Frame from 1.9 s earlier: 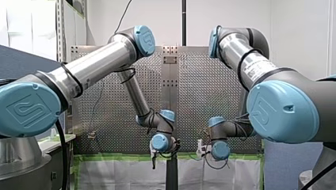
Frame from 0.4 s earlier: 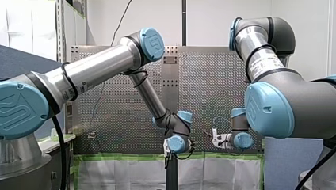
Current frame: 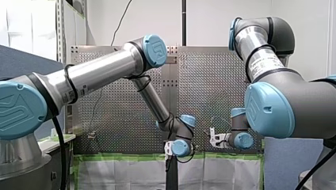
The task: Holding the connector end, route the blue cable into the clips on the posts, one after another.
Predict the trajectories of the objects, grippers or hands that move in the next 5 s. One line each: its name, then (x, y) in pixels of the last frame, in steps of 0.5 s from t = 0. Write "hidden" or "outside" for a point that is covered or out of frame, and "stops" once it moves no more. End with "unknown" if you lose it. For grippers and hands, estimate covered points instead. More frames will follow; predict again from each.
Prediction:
robot's left gripper: (193, 150) (194, 148) (192, 145) (192, 141) (197, 139) (193, 140) (197, 139) stops
robot's right gripper: (220, 140) (216, 135) (222, 137) (229, 142) (234, 141) (235, 137) (237, 136) (238, 134) (238, 138) stops

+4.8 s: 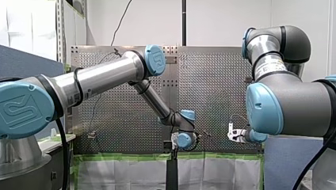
robot's right gripper: (238, 138) (240, 136) (239, 135) (240, 132) (239, 129) (237, 131) (236, 132) (236, 131) (240, 131) (246, 130) (245, 130)

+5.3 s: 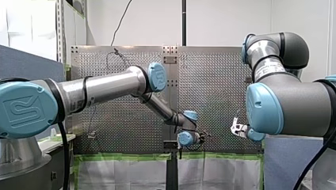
robot's left gripper: (203, 138) (209, 140) (209, 143) (209, 139) (208, 139) (211, 136) (210, 136) (208, 138) (207, 139) (206, 140) (213, 134)

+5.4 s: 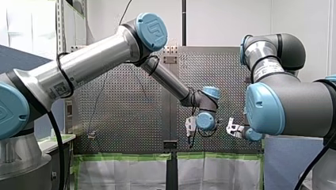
robot's left gripper: (214, 124) (207, 113) (194, 108) (189, 103) (183, 98) (177, 94) (169, 91) (162, 87) stops
robot's right gripper: (237, 131) (237, 132) (237, 132) (237, 126) (237, 123) (236, 114) (233, 106) (233, 111) stops

